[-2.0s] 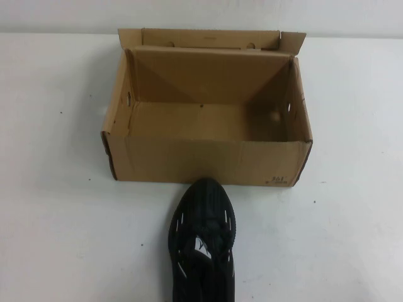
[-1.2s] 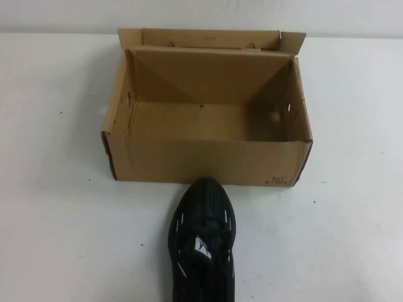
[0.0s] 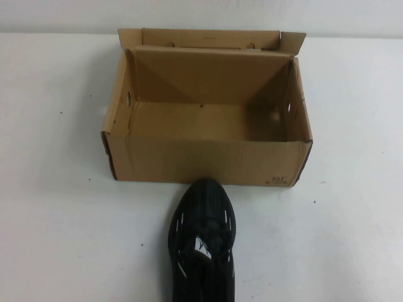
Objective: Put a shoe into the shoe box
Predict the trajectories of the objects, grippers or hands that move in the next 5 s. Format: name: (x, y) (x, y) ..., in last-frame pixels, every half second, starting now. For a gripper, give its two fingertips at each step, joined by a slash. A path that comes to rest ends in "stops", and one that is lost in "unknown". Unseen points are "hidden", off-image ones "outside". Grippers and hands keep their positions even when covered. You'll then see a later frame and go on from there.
black sneaker: (202, 249) (202, 249) (202, 249) (202, 249) (202, 249) (202, 249) (202, 249) (202, 249) (202, 249) (201, 244) (178, 225)
robot's right gripper: outside outside outside outside outside (365, 174)/(368, 173) (262, 225)/(271, 209) (204, 250)/(213, 232) (204, 266)/(218, 235) (211, 241)/(213, 237) (196, 224)/(198, 220)

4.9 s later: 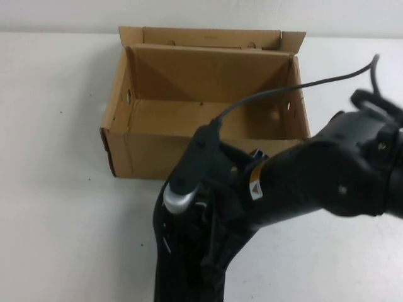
black sneaker: (190, 233) (133, 192) (116, 157) (99, 151) (88, 143) (96, 157) (120, 183) (153, 192) (164, 189) (164, 193) (163, 194)
robot's left gripper: outside outside/(17, 235) (19, 181)/(65, 222) (29, 147)/(74, 177) (62, 137)/(67, 140) (62, 131)/(66, 135) (81, 159)/(84, 164) (130, 170)/(132, 175) (127, 170)/(128, 175) (126, 170)/(127, 175) (125, 162)/(127, 167)
robot's right gripper: (203, 227)/(205, 223) (155, 161)/(157, 158) (143, 119)/(146, 117) (114, 97)/(117, 95) (103, 108)/(106, 107) (94, 98)/(111, 80) (113, 33)/outside (190, 146)/(199, 93) (204, 170)/(212, 121) (175, 196)/(185, 141) (173, 203)/(184, 153)

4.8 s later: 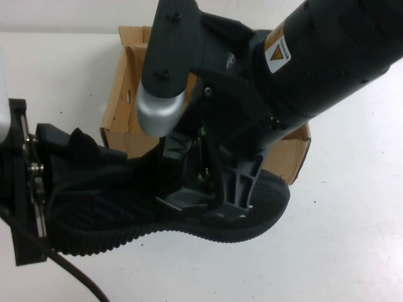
black sneaker: (164, 195) (162, 192) (181, 187) (218, 133) (213, 83) (203, 79) (203, 90) (203, 100) (205, 111) (204, 106) (203, 105)
open cardboard shoe box: (207, 109) (207, 109) (207, 109) (208, 110) (209, 113) (210, 114) (212, 113) (214, 112) (215, 112) (214, 106) (213, 104)
robot's left gripper: (124, 164)/(126, 169) (126, 159)/(127, 164) (91, 96)/(121, 122) (57, 91)/(65, 91) (67, 129)/(68, 129) (86, 151)/(87, 151) (85, 147)/(85, 147) (85, 147)/(85, 147) (88, 154)/(88, 154) outside outside
robot's right gripper: (171, 200)/(182, 145) (186, 179)/(187, 173) (197, 179)/(198, 176) (246, 112)/(247, 109) (221, 65)/(222, 63) (219, 59)/(220, 57) (209, 71)/(210, 69) (213, 84)/(213, 83) (206, 75)/(217, 55) outside outside

